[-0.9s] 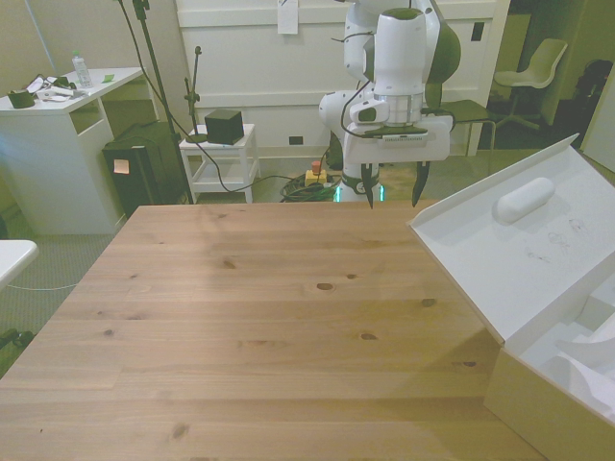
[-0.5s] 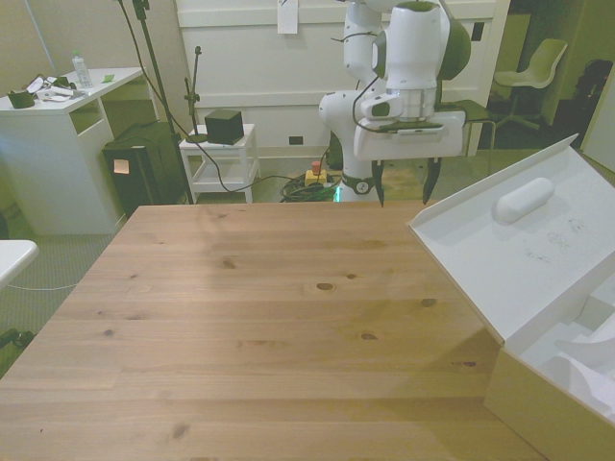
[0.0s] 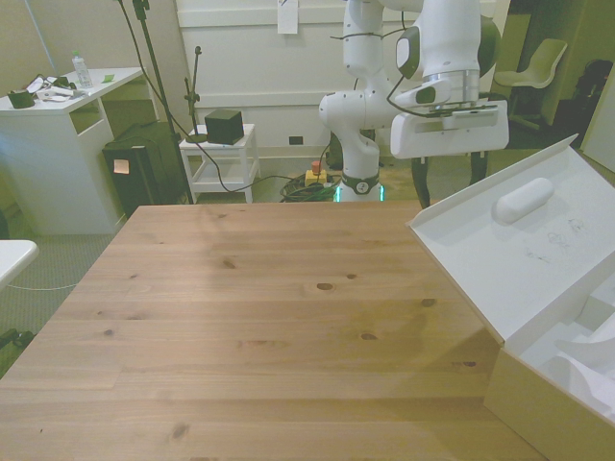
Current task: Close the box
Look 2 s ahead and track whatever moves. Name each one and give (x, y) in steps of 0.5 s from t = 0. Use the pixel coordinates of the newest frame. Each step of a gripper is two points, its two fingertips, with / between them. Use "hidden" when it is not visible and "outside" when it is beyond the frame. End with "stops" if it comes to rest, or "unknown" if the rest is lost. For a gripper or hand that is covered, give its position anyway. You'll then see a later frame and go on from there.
cardboard box with hinged lid: (541, 293) (542, 293) (554, 293) (562, 342) (566, 371)
gripper: (428, 209)/(470, 204) (434, 220)/(477, 215) (489, 196)/(538, 195) (580, 237)/outside (456, 232)/(507, 232)

